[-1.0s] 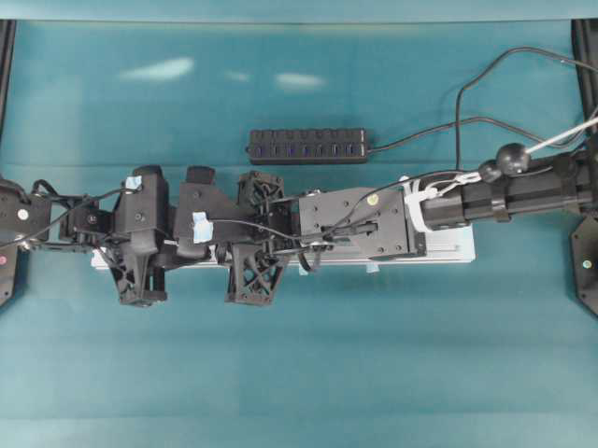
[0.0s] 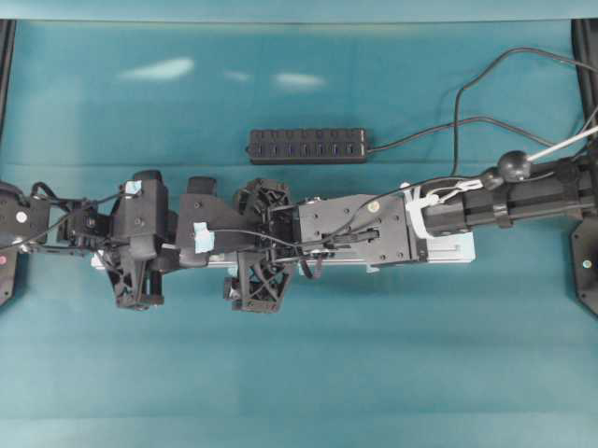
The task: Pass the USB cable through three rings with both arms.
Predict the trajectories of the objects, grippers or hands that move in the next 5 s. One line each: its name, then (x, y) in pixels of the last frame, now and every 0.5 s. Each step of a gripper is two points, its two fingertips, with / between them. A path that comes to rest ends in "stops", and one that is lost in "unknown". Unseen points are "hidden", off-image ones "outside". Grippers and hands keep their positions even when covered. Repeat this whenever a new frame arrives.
robot's left gripper: (205, 247)/(205, 261) (194, 251)/(194, 266) (181, 250)/(180, 264) (177, 246)/(177, 261) (179, 244)/(179, 259) (182, 238)/(182, 254) (185, 235)/(184, 251) stops
robot's right gripper: (224, 284)/(231, 228) (227, 280)/(234, 223) (250, 270)/(257, 212) (262, 261)/(269, 201) (284, 256)/(290, 195) (312, 257)/(316, 194) stops

